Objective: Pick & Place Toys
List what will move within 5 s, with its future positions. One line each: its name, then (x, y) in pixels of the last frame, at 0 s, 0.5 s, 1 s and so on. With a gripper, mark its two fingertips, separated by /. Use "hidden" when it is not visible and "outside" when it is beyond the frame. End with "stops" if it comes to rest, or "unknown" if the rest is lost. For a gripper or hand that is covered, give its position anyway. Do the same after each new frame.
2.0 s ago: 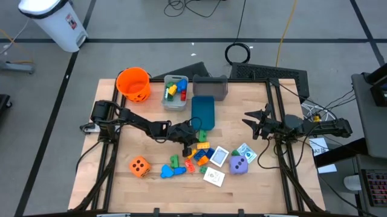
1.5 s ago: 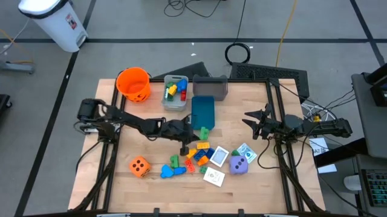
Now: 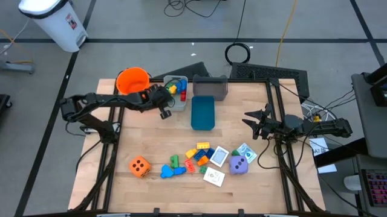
green toy block: (169, 90) hidden hidden (173, 103) stops
yellow stepped block: (192, 153) (192, 153) (192, 153) (192, 153) (192, 152) (190, 149) (190, 149) (190, 148) (183, 119) (171, 86) (170, 80)
robot's left gripper: (167, 100)/(168, 101) (165, 96)/(168, 101) (174, 97)/(179, 106) (186, 134)/(187, 144) (190, 148)/(191, 158) (188, 143)/(191, 152) (190, 145)/(191, 155) (190, 145)/(190, 151) (184, 123)/(186, 128) (169, 87)/(173, 89) (168, 82)/(172, 84)

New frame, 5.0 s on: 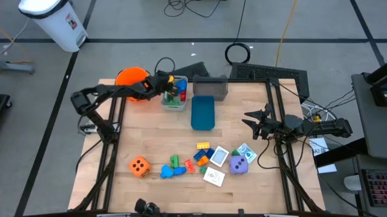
yellow rectangular block: (203, 145) (203, 145) (203, 145) (203, 145) (203, 145) (203, 145) (203, 145) (202, 145) (196, 145) (187, 146) (186, 146)
robot's left gripper: (168, 82)/(172, 84) (168, 84)/(175, 87) (175, 84)/(182, 91) (190, 122)/(192, 134) (201, 127)/(204, 139) (208, 134)/(209, 140) (205, 142)/(205, 142) (204, 147)/(204, 147) (197, 146)/(197, 146) (183, 139)/(183, 140) (188, 141)/(188, 145)

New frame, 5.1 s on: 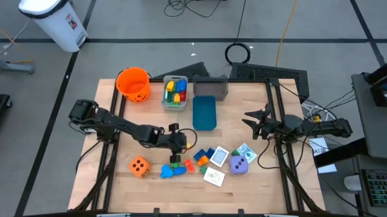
yellow rectangular block: (186, 145) hidden (183, 145) (176, 106) (172, 84) (178, 89) hidden (183, 100) stops
robot's left gripper: (186, 142)/(187, 147) (185, 141)/(185, 150) (186, 145)/(185, 150) (179, 106)/(182, 111) (166, 81)/(172, 83) (177, 89)/(182, 90) (180, 93)/(186, 96) (177, 84)/(185, 89) (169, 98)/(176, 107) (162, 101)/(168, 109) (161, 99)/(167, 107)

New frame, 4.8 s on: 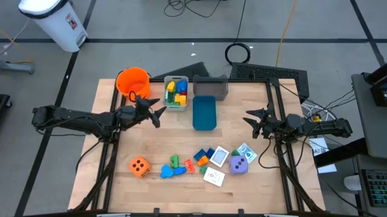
green stepped block: (174, 161) (174, 161) (174, 161) (174, 161) (174, 161) (174, 161) (174, 161) (174, 161) (175, 159) (176, 154) (178, 149)
small blue block: (180, 171) (180, 171) (180, 171) (180, 171) (180, 171) (180, 171) (180, 171) (180, 171) (181, 169) (183, 164) (186, 160)
robot's left gripper: (161, 99)/(167, 107) (161, 99)/(167, 106) (163, 102)/(169, 109) (164, 103)/(169, 111) (163, 103)/(169, 110) (170, 115)/(173, 124) (172, 148)/(171, 159) (169, 163)/(167, 174) (170, 162)/(168, 173) (174, 140)/(175, 151) (170, 149)/(174, 158)

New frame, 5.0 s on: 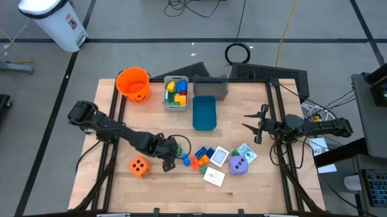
green stepped block: (178, 149) (177, 147) (177, 146) (177, 146) (177, 146) (176, 146) (176, 146) (177, 146) (178, 146) (178, 142) (179, 140)
robot's left gripper: (170, 149)/(174, 158) (169, 147)/(171, 157) (165, 150)/(167, 160) (164, 150)/(168, 160) (166, 144)/(166, 155) (166, 146)/(161, 156) (168, 145)/(165, 155) (172, 147)/(169, 158) (172, 149)/(170, 156) (172, 151)/(171, 154) (172, 144)/(172, 149)

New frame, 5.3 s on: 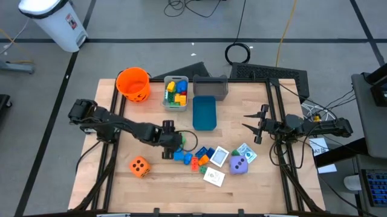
green stepped block: (180, 140) (181, 142) (181, 134) (179, 112) (171, 84) (174, 92) (174, 94) stops
small blue block: (187, 159) (187, 159) (187, 159) (187, 159) (187, 159) (187, 159) (187, 159) (187, 159) (187, 159) hidden (179, 154)
robot's left gripper: (177, 134)/(177, 144) (181, 135)/(180, 144) (181, 134)/(180, 140) (178, 101)/(181, 108) (168, 83)/(173, 86) (170, 94)/(176, 98) (173, 94)/(180, 100) (186, 118)/(189, 128) (190, 148)/(189, 161) (200, 146)/(201, 158) (191, 141)/(192, 153)

